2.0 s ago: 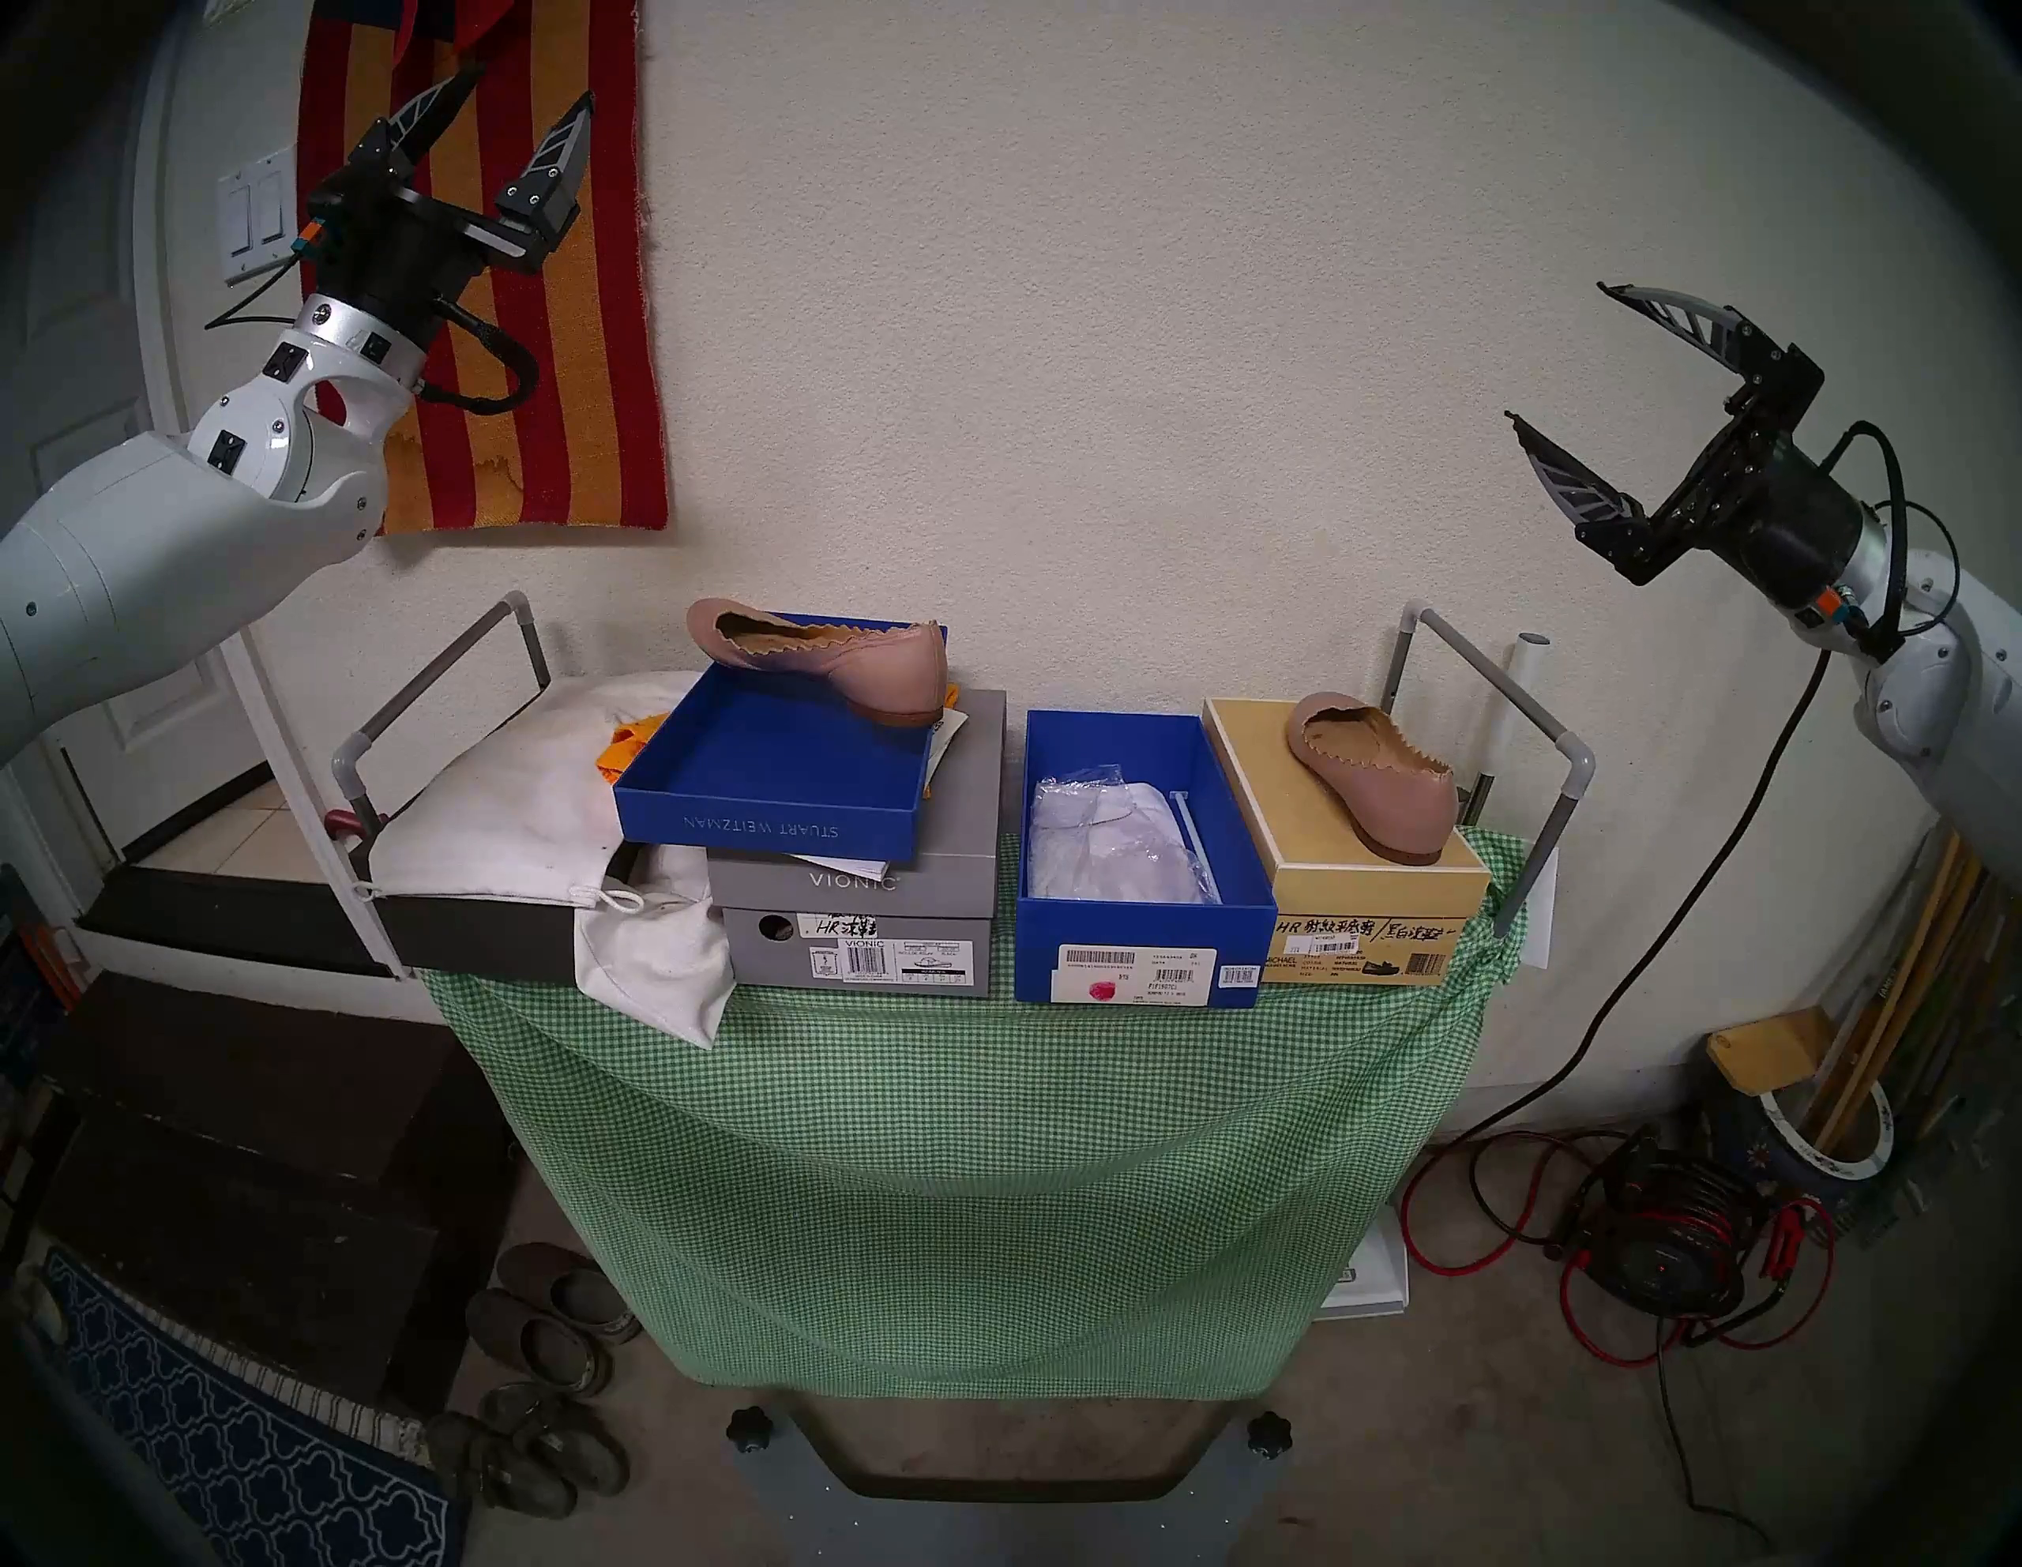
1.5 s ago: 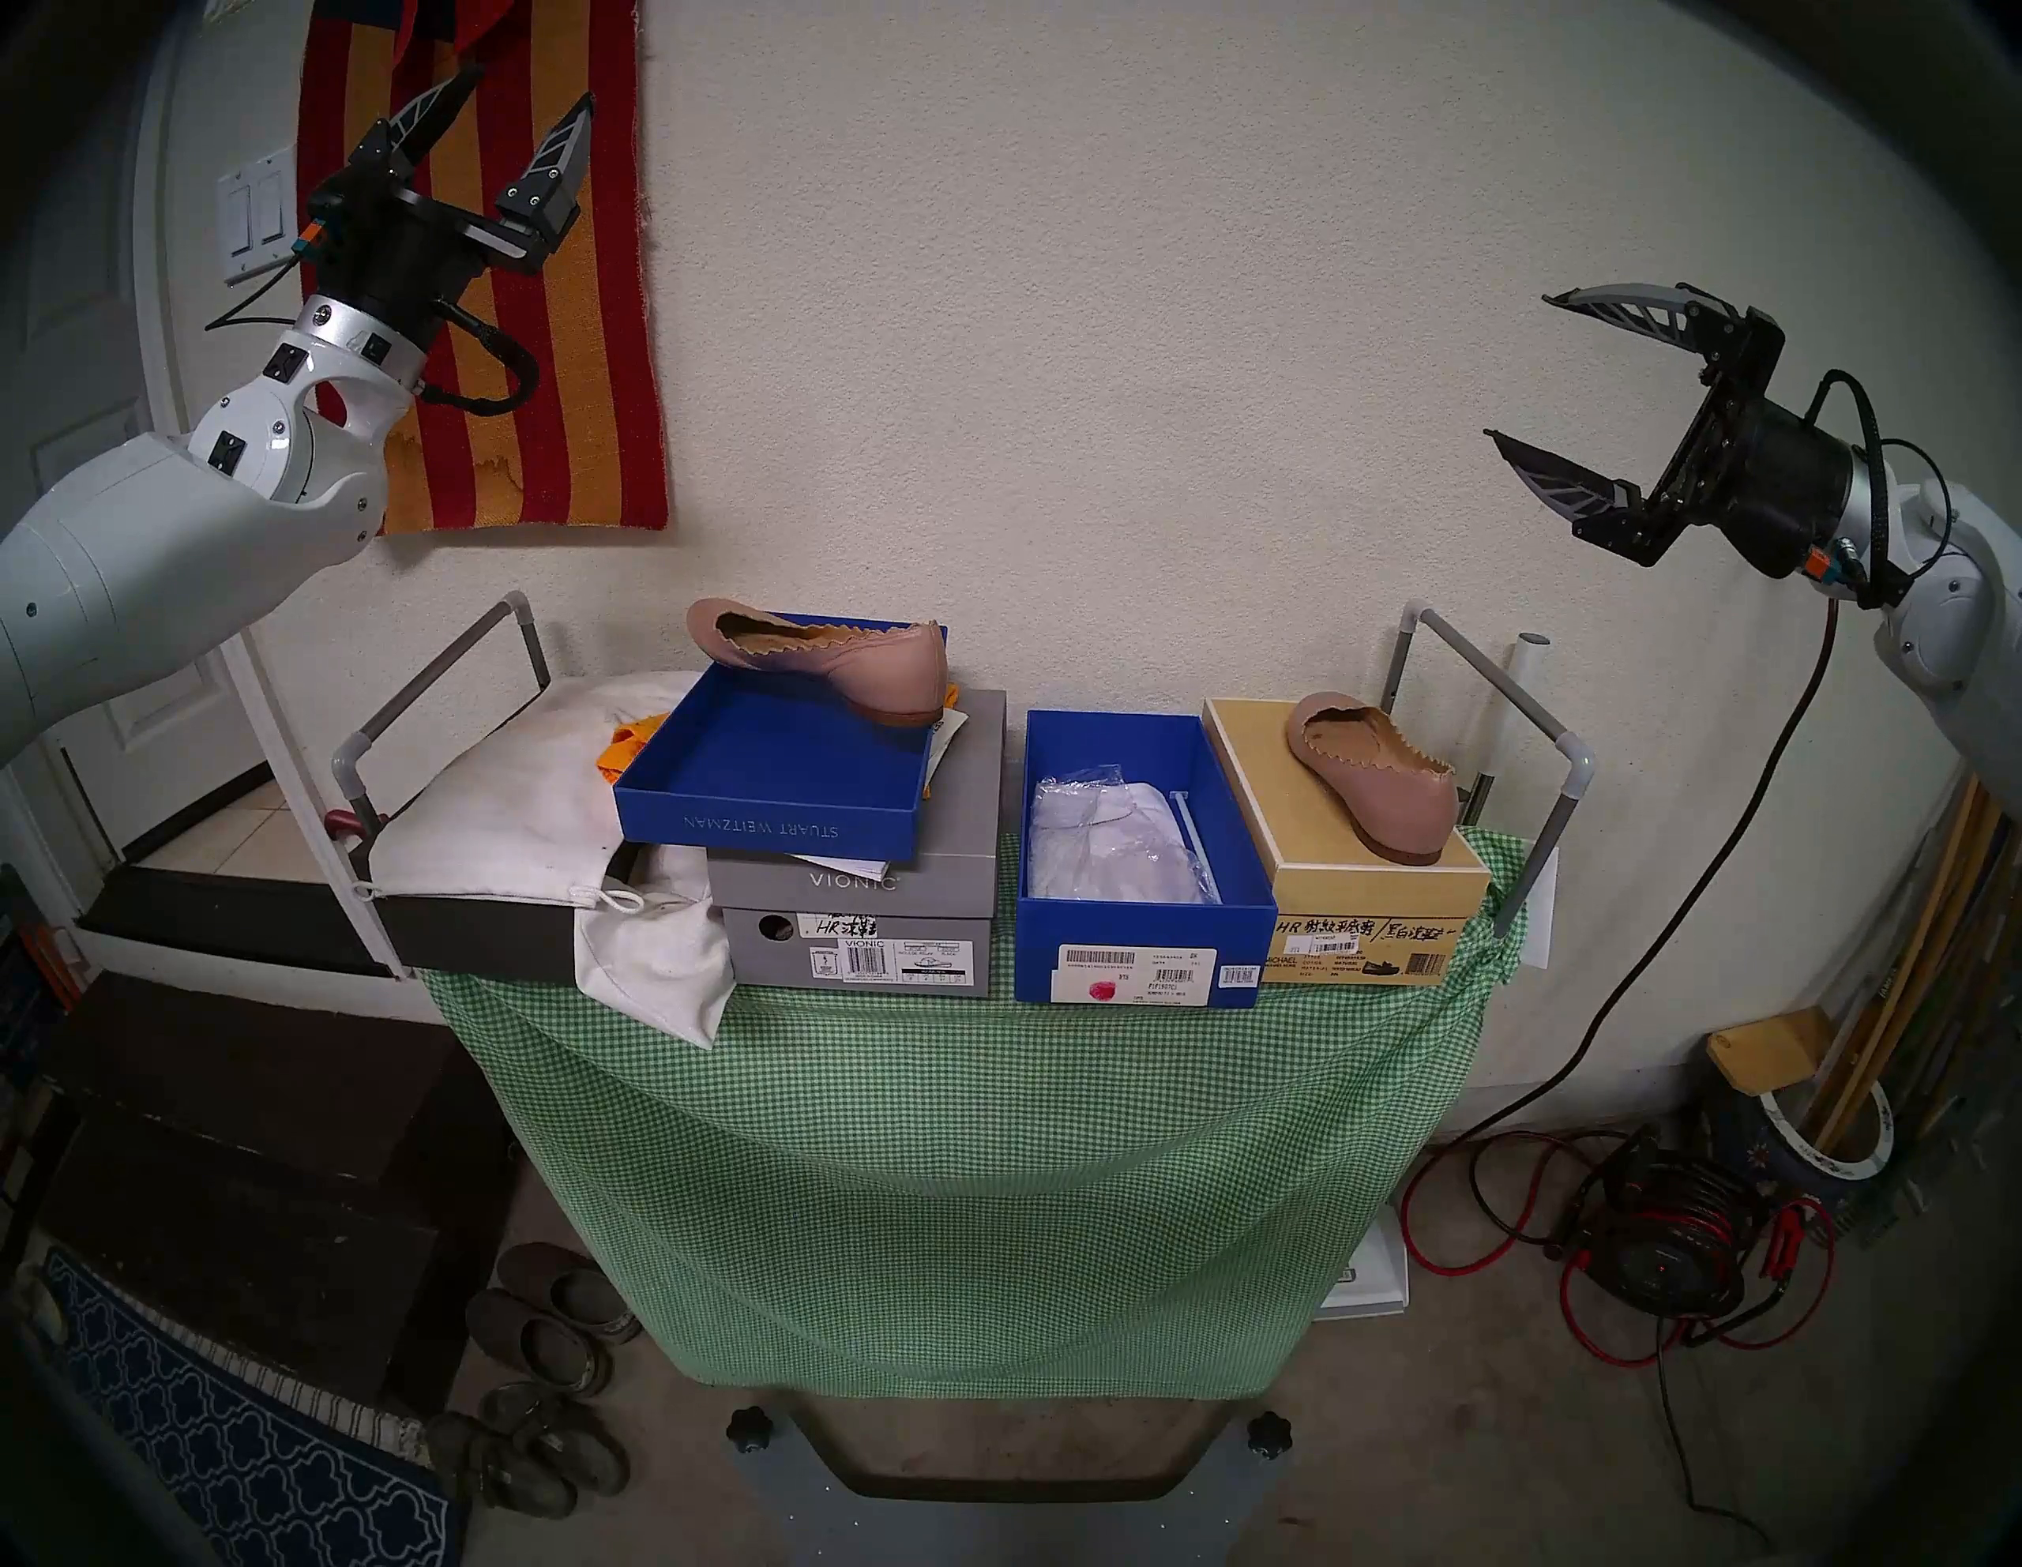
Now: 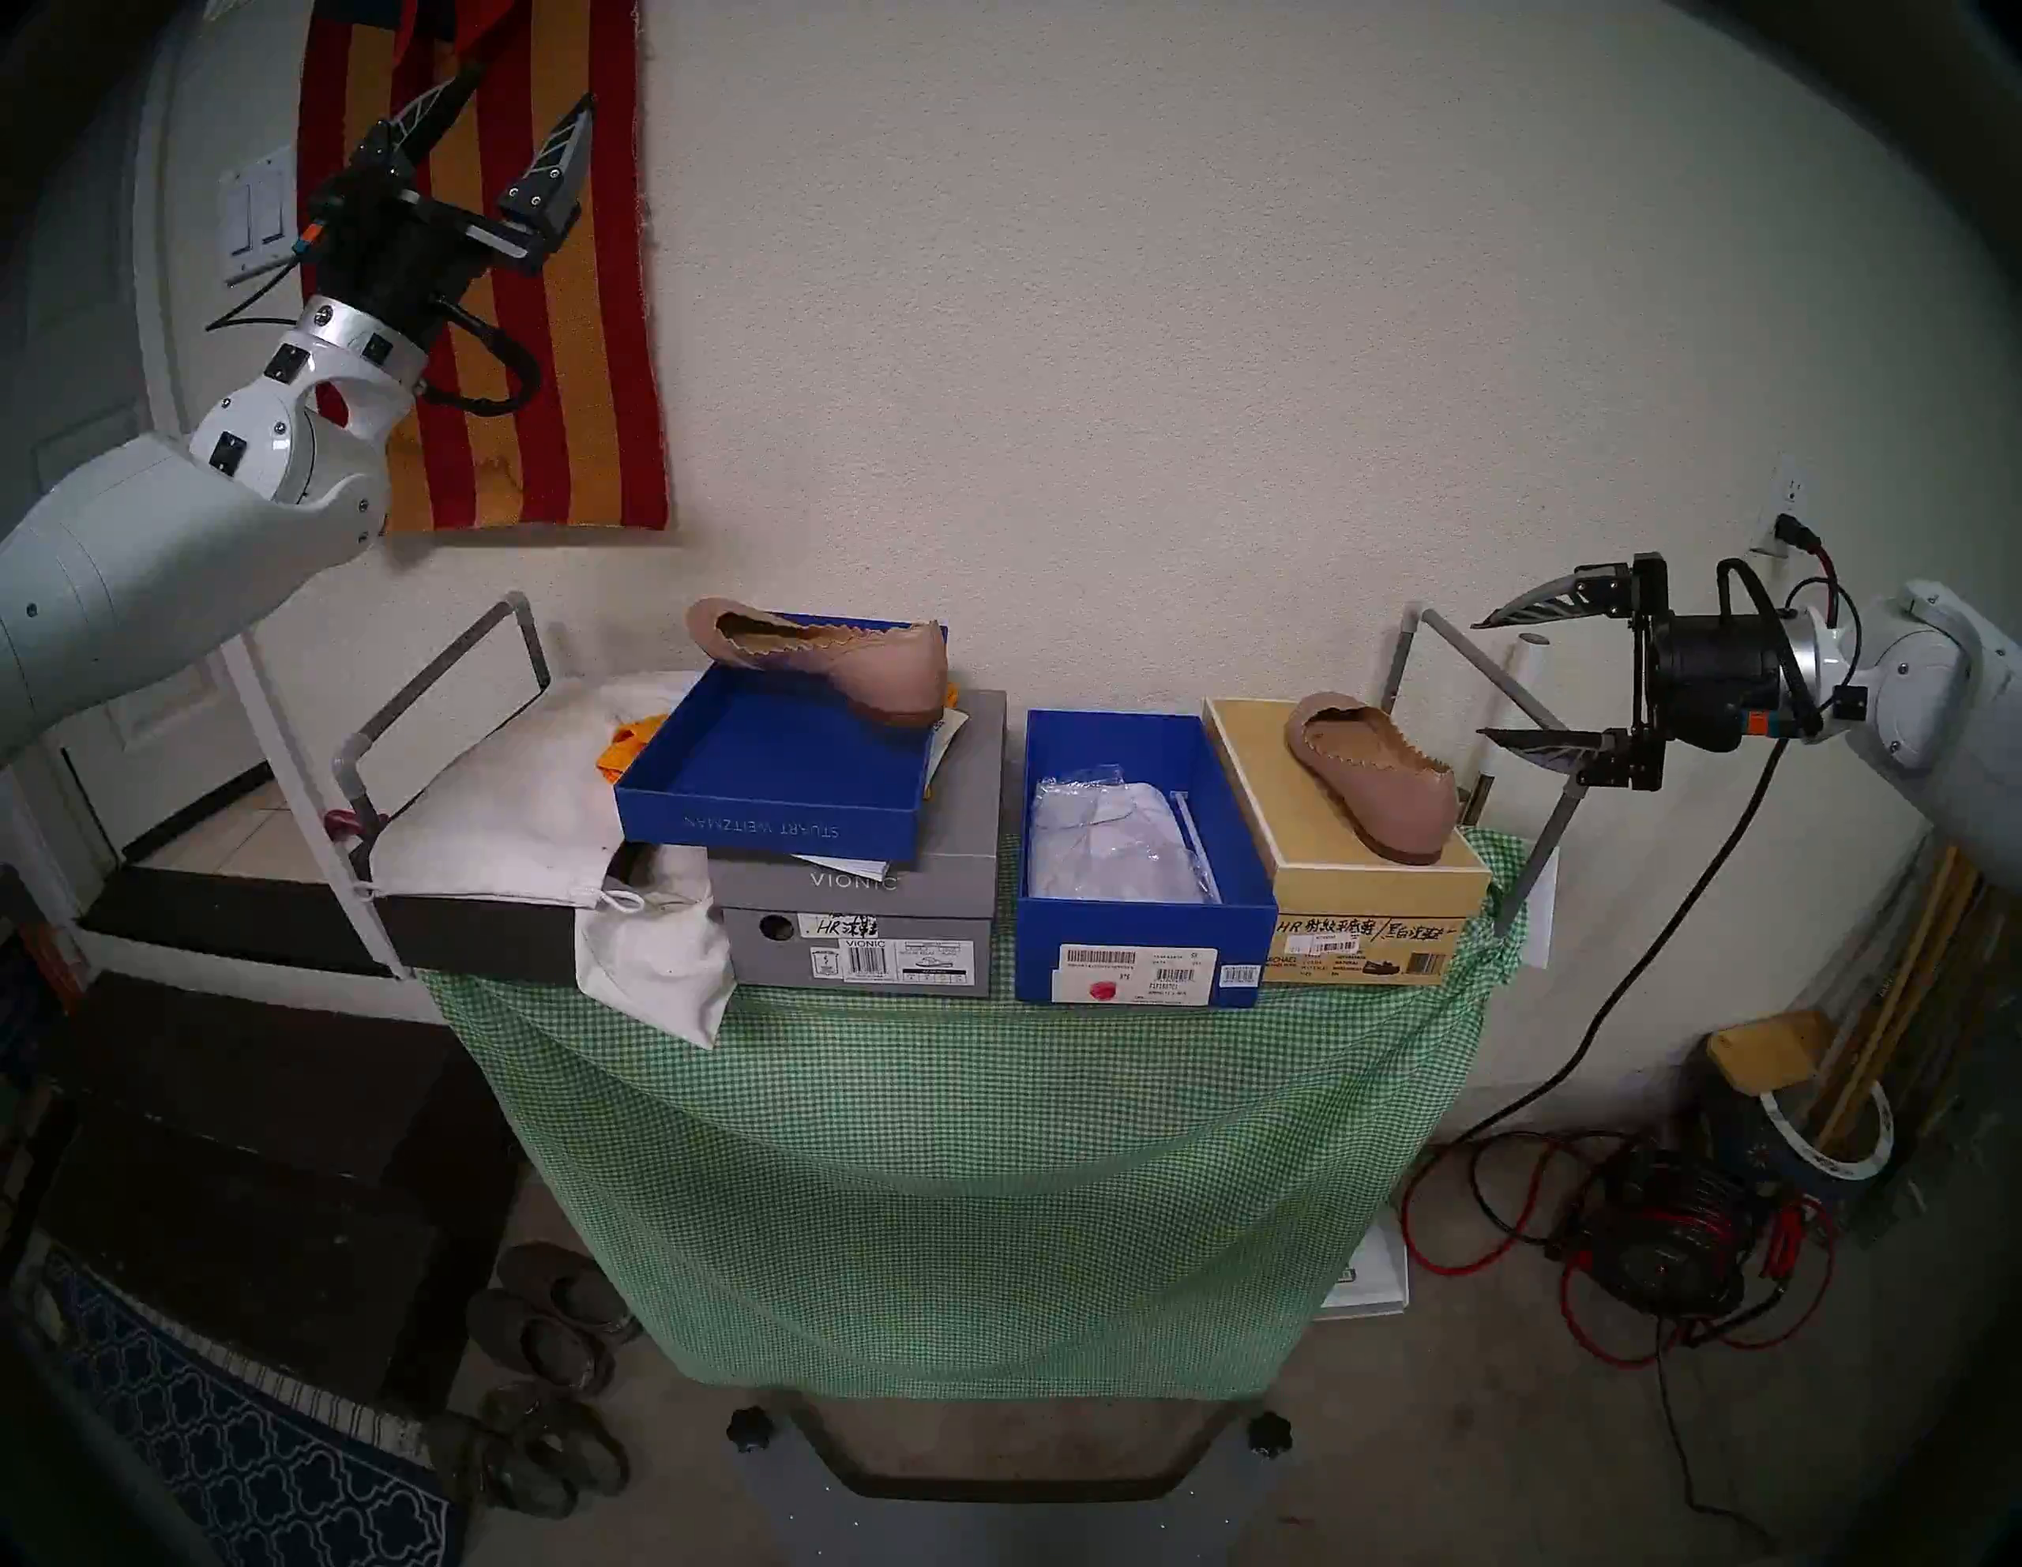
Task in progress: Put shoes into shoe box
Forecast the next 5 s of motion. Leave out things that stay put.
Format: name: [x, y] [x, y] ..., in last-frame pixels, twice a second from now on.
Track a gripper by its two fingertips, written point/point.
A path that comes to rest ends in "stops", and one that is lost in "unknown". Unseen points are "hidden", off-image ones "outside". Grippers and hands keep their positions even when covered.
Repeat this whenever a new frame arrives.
pink flat shoe: [1371, 777] [1371, 777] [1371, 777] [1371, 777] [1366, 776] [1359, 774] [1351, 772] [1331, 768] stops
robot's right gripper: [1487, 619]/[1489, 726] [1456, 719]/[1475, 822] [1455, 735]/[1474, 843] [1459, 756]/[1474, 869] [1462, 678]/[1456, 794] [1441, 714]/[1435, 827] [1423, 705]/[1410, 818] [1406, 696]/[1389, 807] [1395, 631]/[1393, 742] [1353, 638]/[1379, 743] [1340, 627]/[1376, 728]

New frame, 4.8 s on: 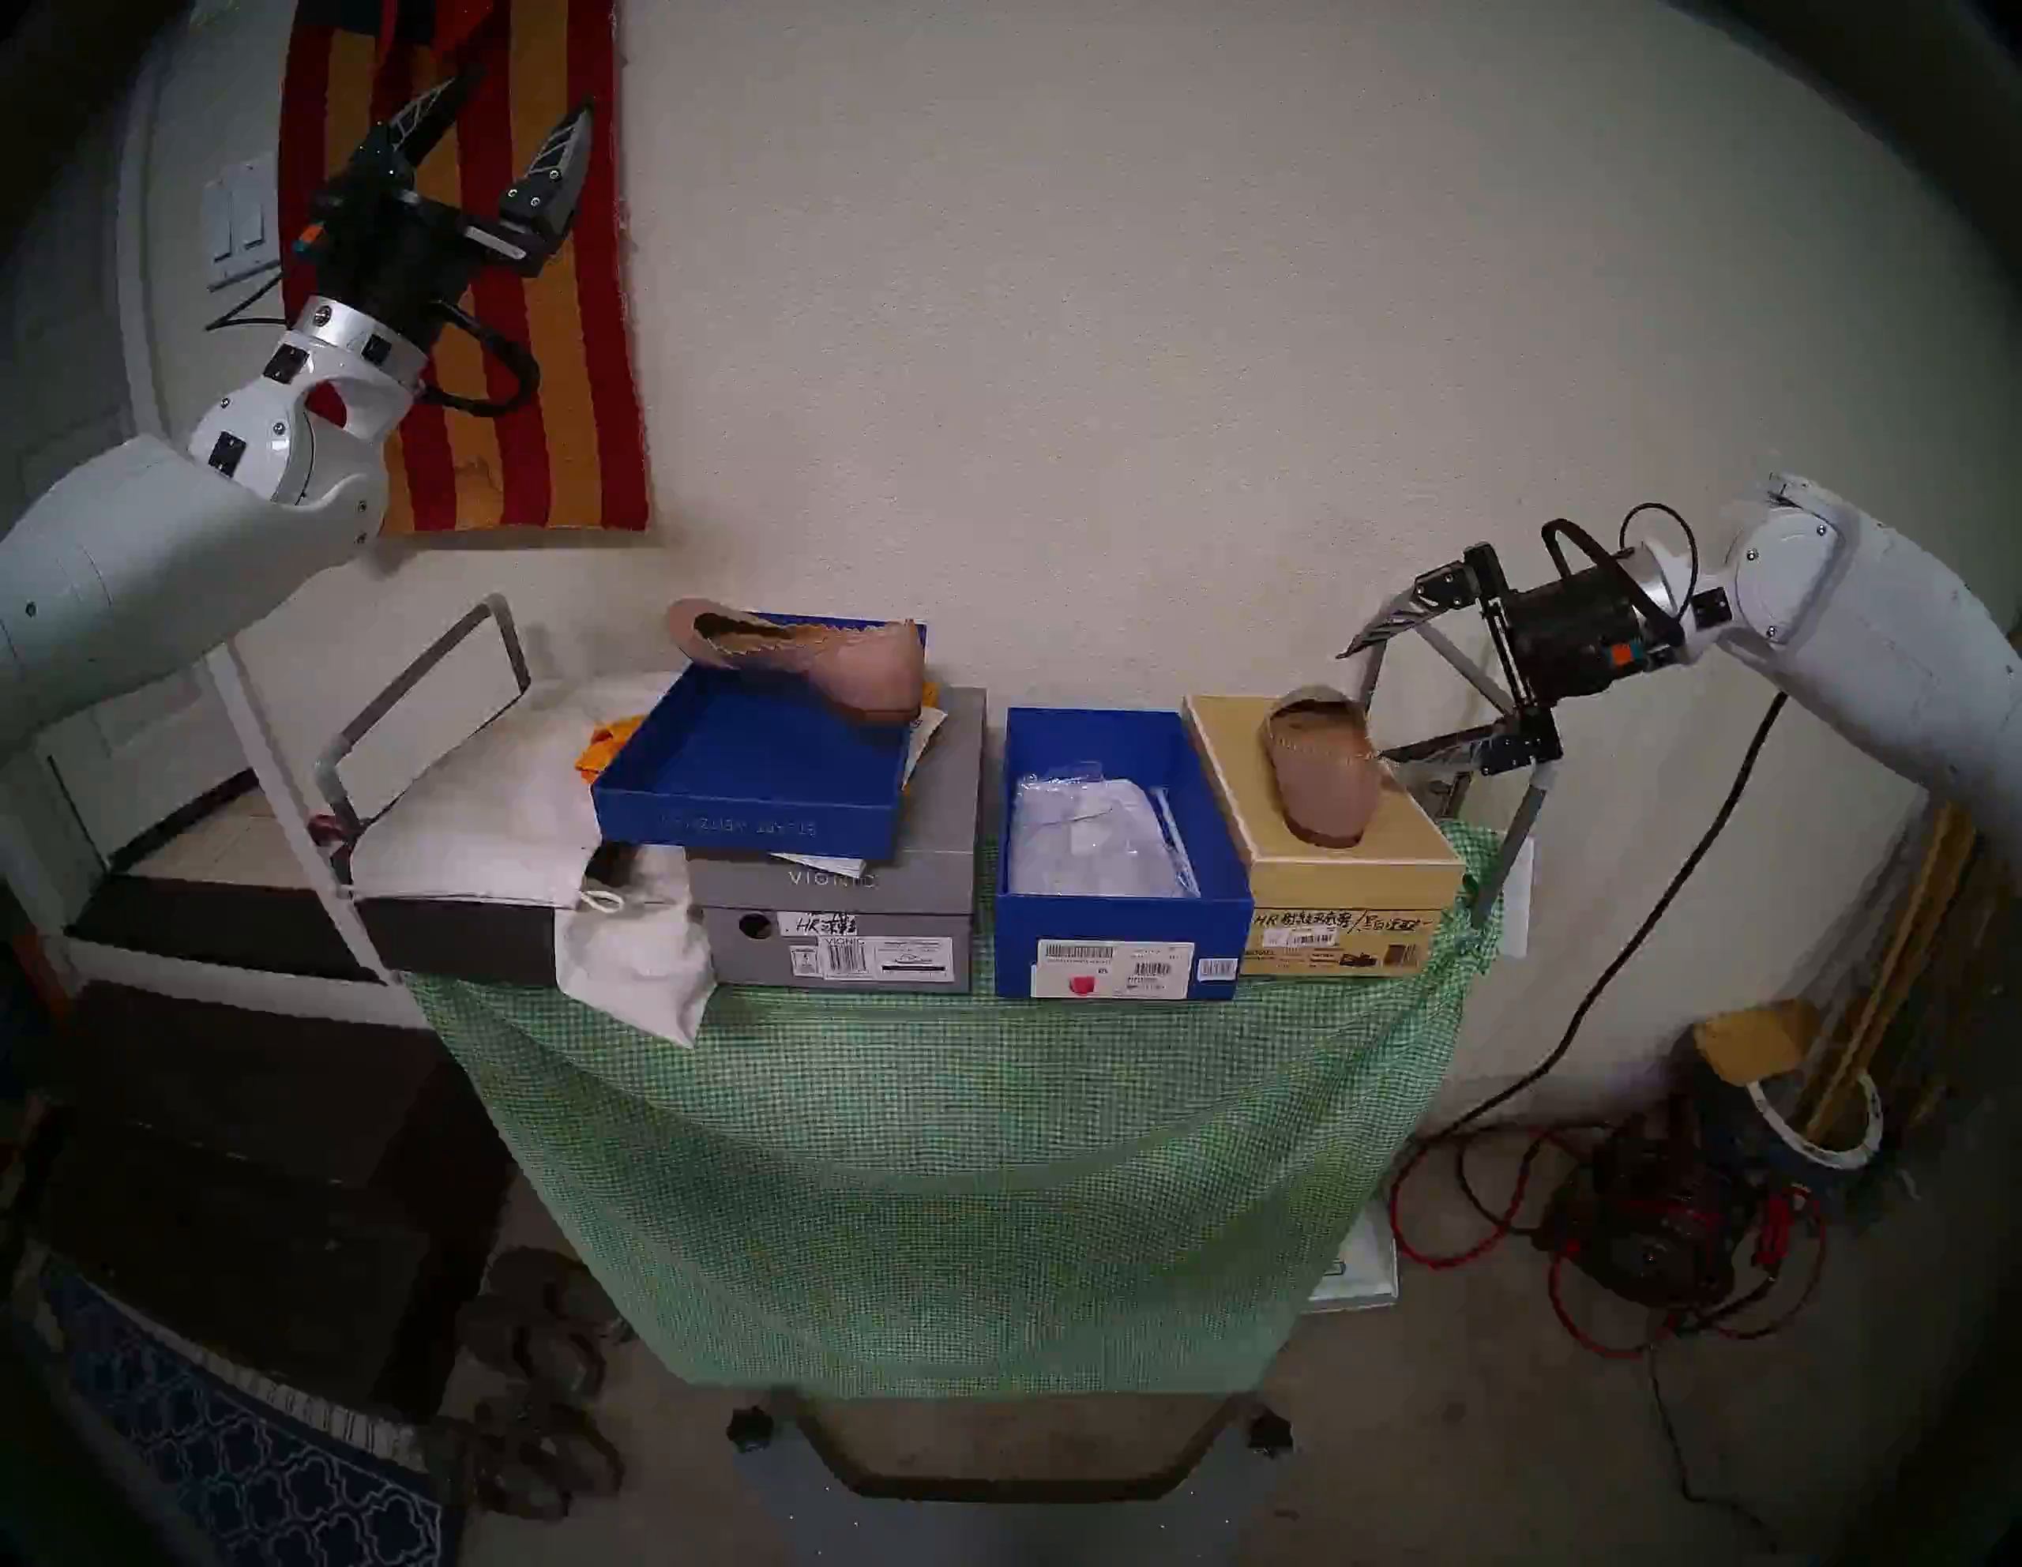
pink flat shoe: [1321, 765] [1321, 765] [1321, 765] [1318, 766] [1308, 769] [1292, 773] [1271, 772] [1255, 774] [1228, 771] [1199, 766] [1169, 771]
robot's right gripper: [1348, 649]/[1384, 748] [1336, 650]/[1374, 740] [1352, 680]/[1399, 774] [1361, 753]/[1384, 790] [1361, 779]/[1363, 782] [1346, 774]/[1349, 776] [1303, 753]/[1306, 755] [1279, 820]/[1282, 822] [1261, 789]/[1264, 790] [1246, 753]/[1250, 755] [1211, 749]/[1215, 751]

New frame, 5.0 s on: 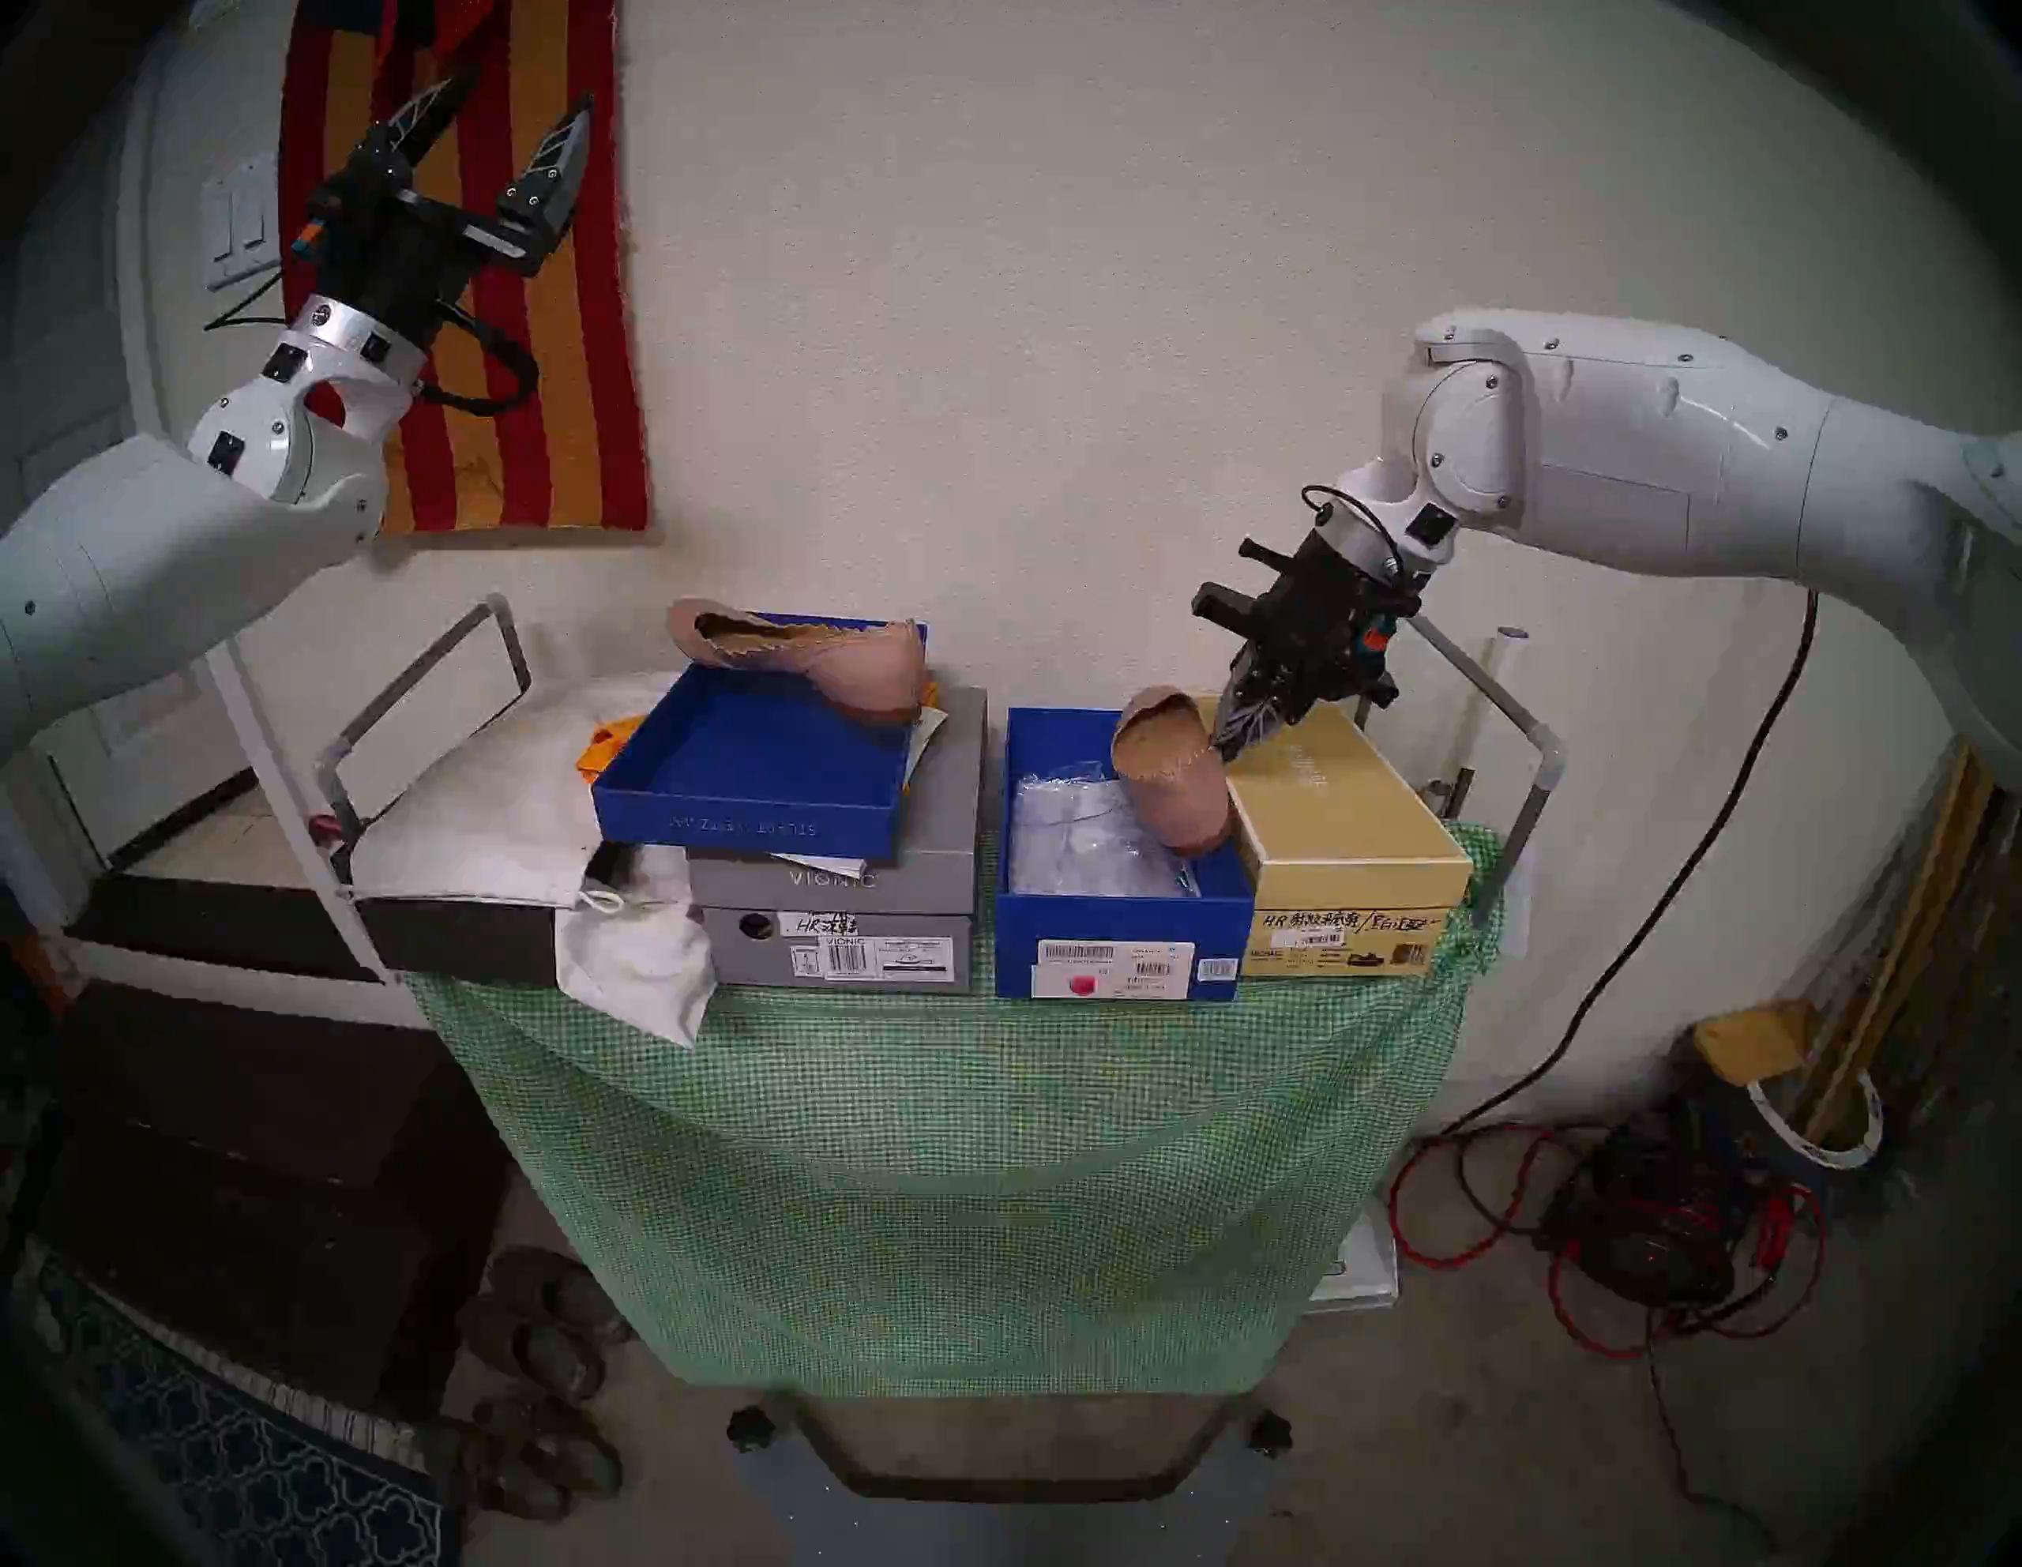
pink flat shoe: [1169, 771] [1147, 774] [1137, 777] [1147, 790] [1176, 816] [1189, 798] [1183, 786] [1182, 759] [1182, 729] [1171, 765] [1158, 817]
robot's right gripper: [1211, 749]/[1215, 751] [1185, 770]/[1188, 772] [1174, 776]/[1177, 777] [1168, 754]/[1172, 756] [1223, 784]/[1226, 785] [1243, 758]/[1246, 760] [1218, 739]/[1221, 740] [1213, 712]/[1216, 713] [1204, 663]/[1207, 665] [1187, 635]/[1190, 637] [1167, 658]/[1174, 663]

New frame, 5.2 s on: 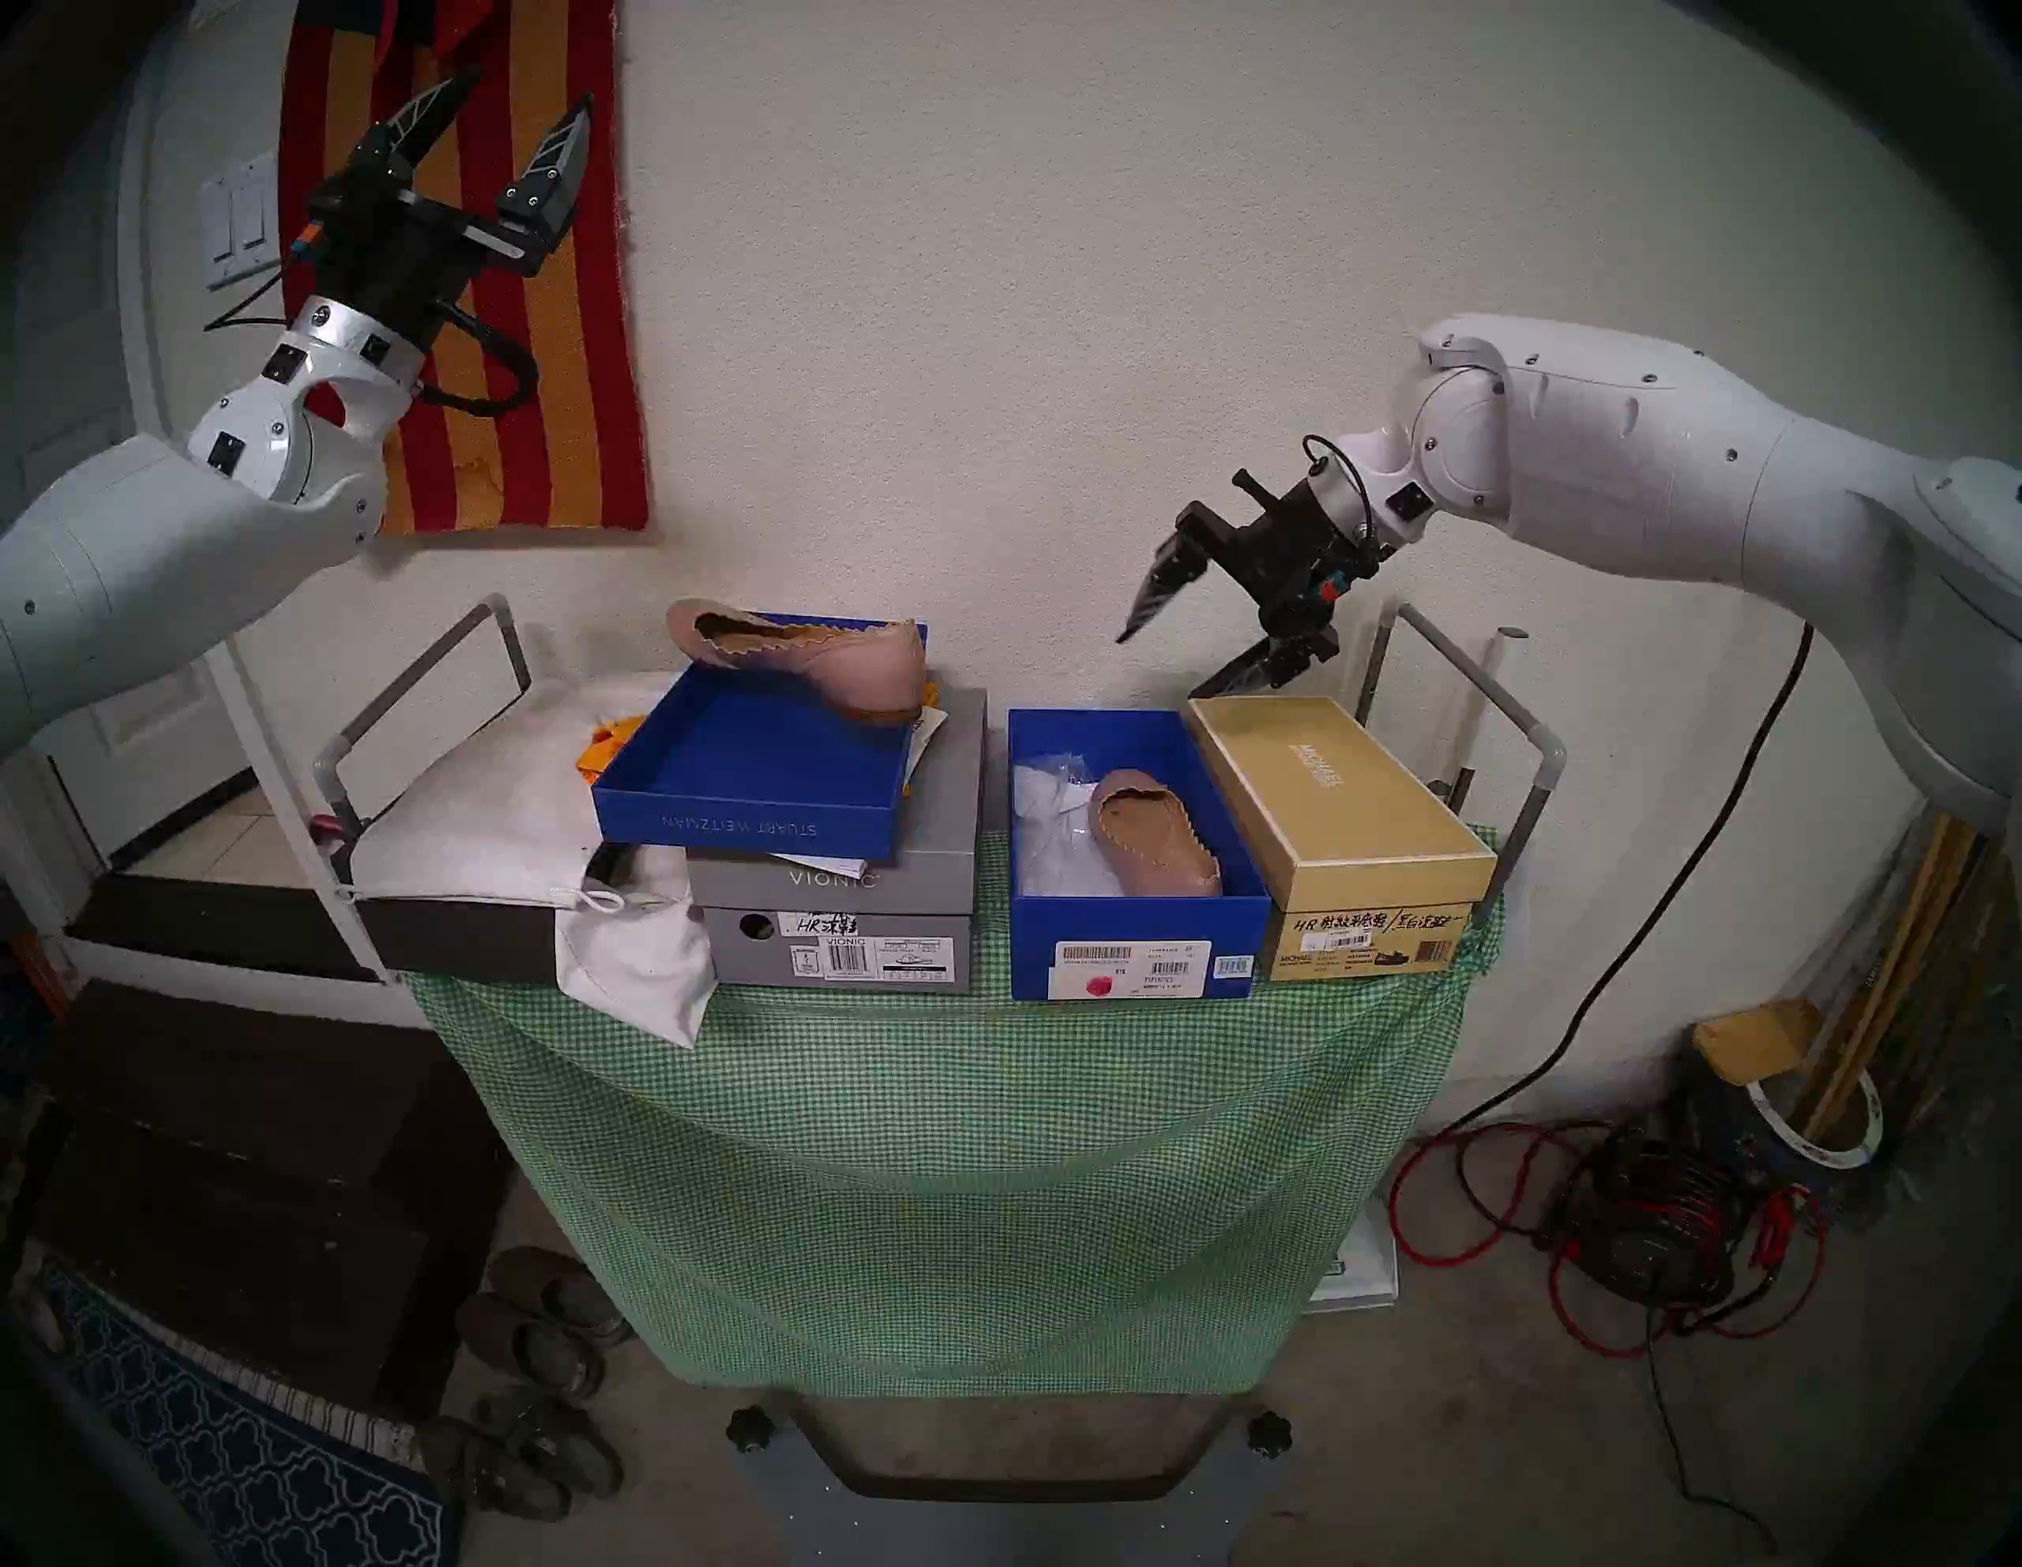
robot's right gripper: [1146, 647]/[1173, 671] [1160, 518]/[1205, 606] [1191, 645]/[1219, 696] [1125, 704]/[1127, 707] [1110, 742]/[1113, 743] [1107, 762]/[1110, 763] [1113, 784]/[1116, 784] [1138, 803]/[1142, 804] [1124, 847]/[1127, 848] [1121, 845]/[1125, 846] [1045, 836]/[1048, 837]

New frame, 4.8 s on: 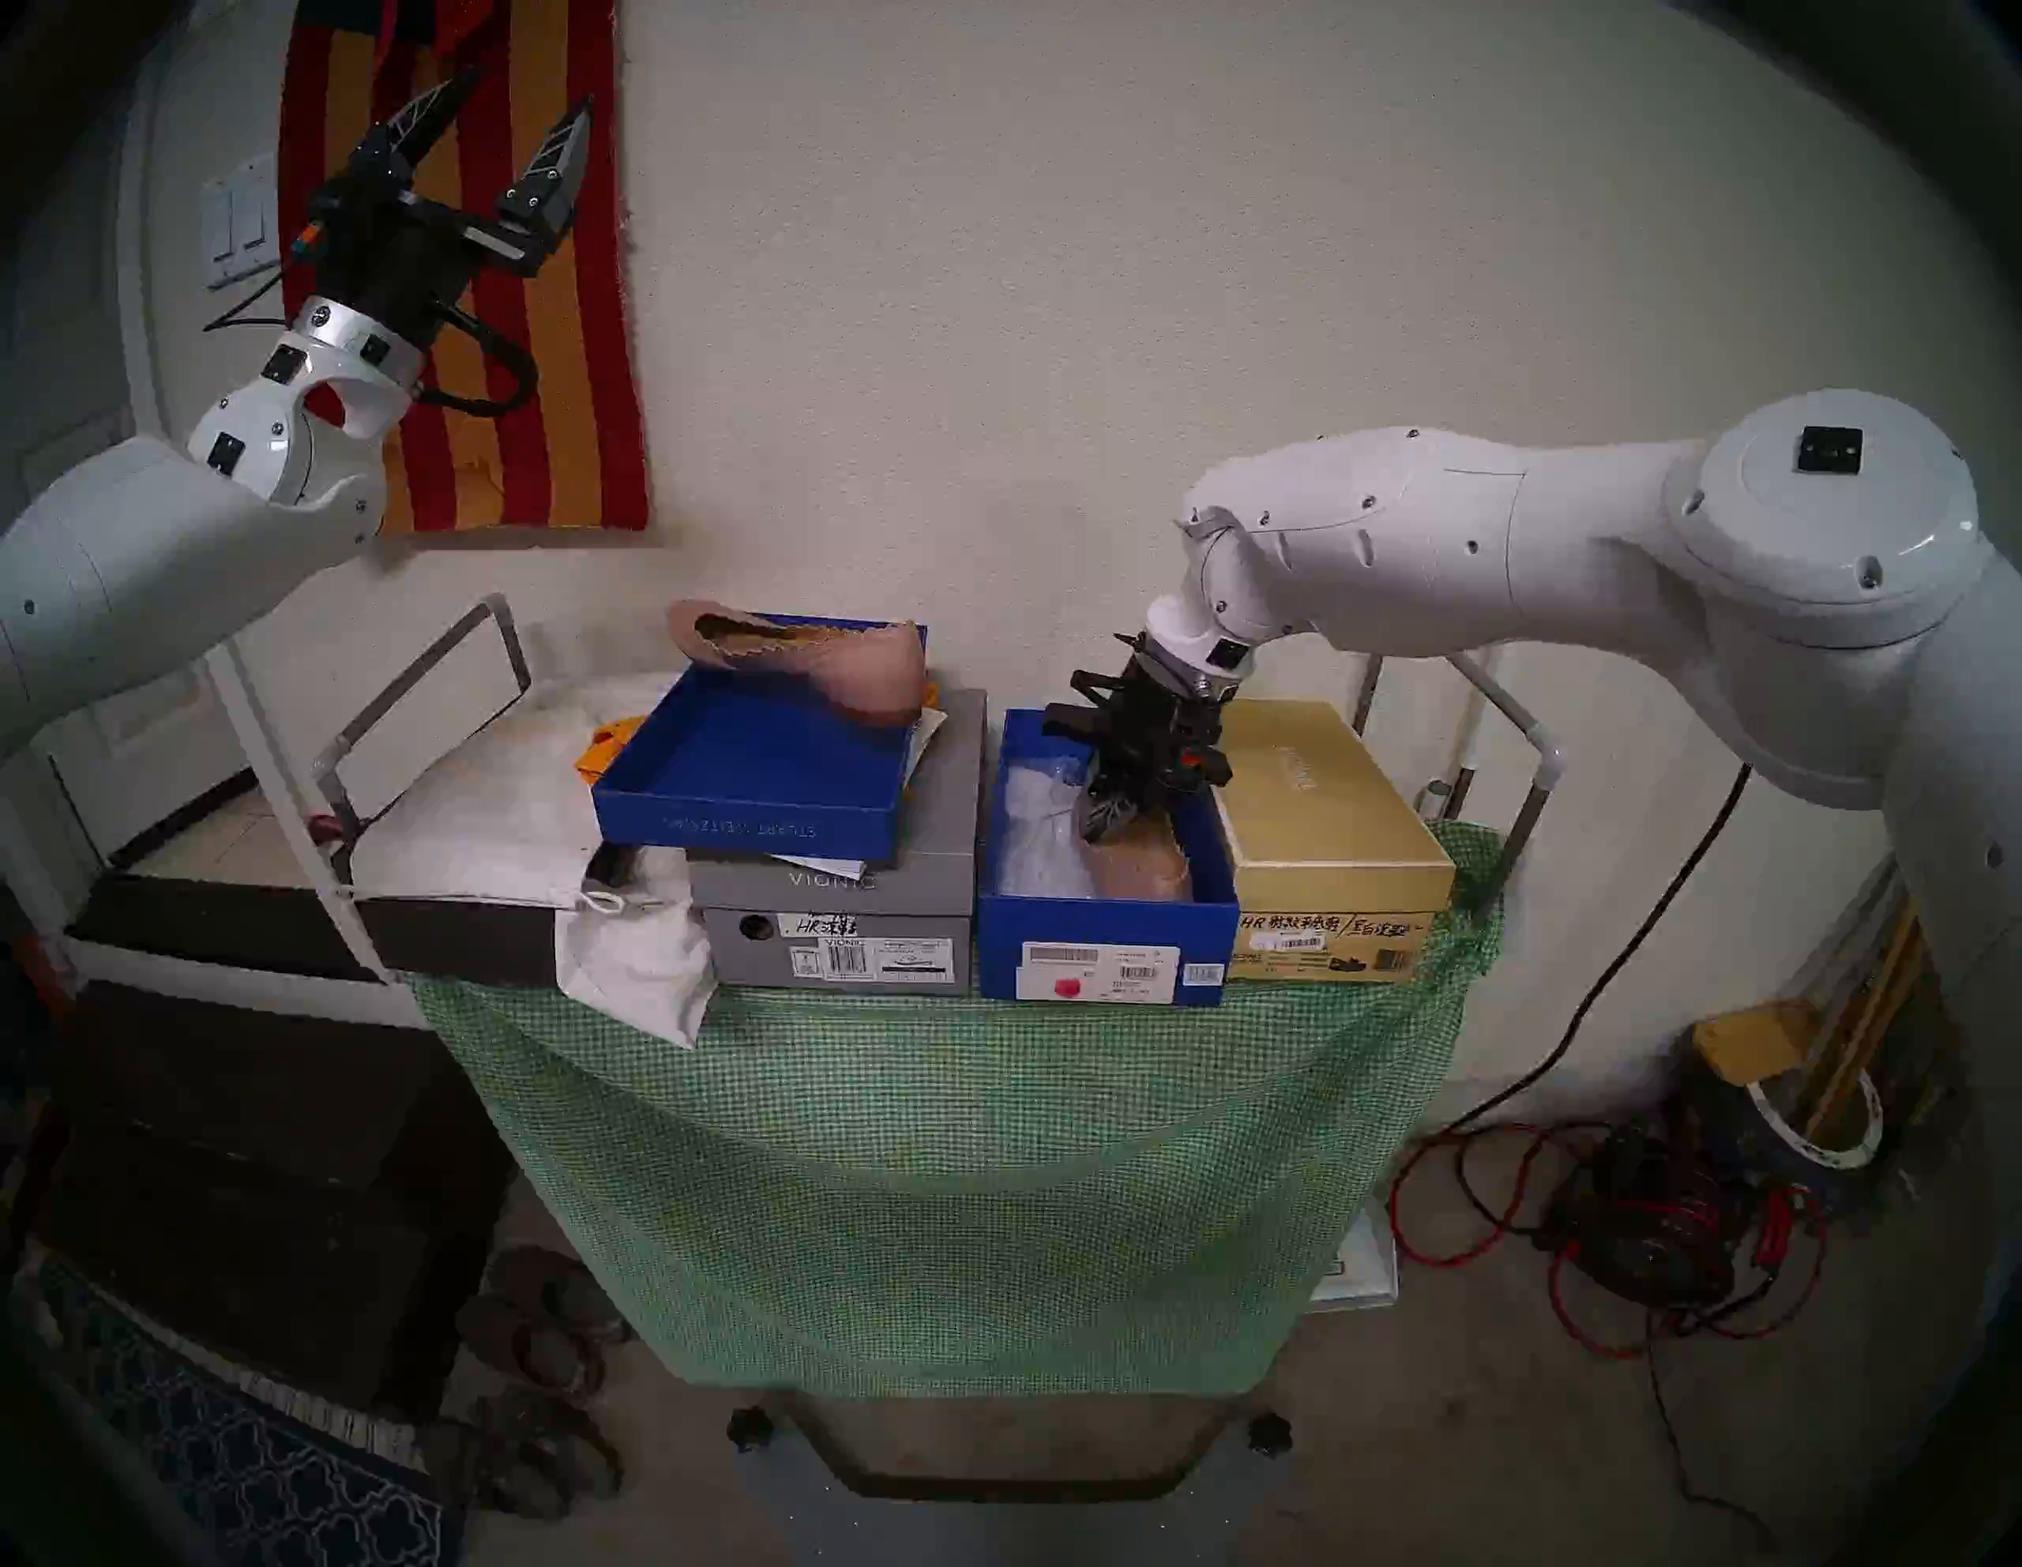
tan shoe box: [1321, 840] [1331, 839] [1342, 838] [1362, 835] stops
robot's right gripper: [1081, 834]/[1084, 835] [999, 864]/[1002, 866] [1033, 827]/[1036, 828] [1143, 799]/[1146, 799] [1154, 783]/[1166, 787] [1121, 774]/[1154, 779] [1092, 822]/[1134, 824] [1109, 814]/[1166, 813] [1131, 818]/[1174, 814] [1119, 833]/[1184, 824] [1136, 832]/[1194, 823]

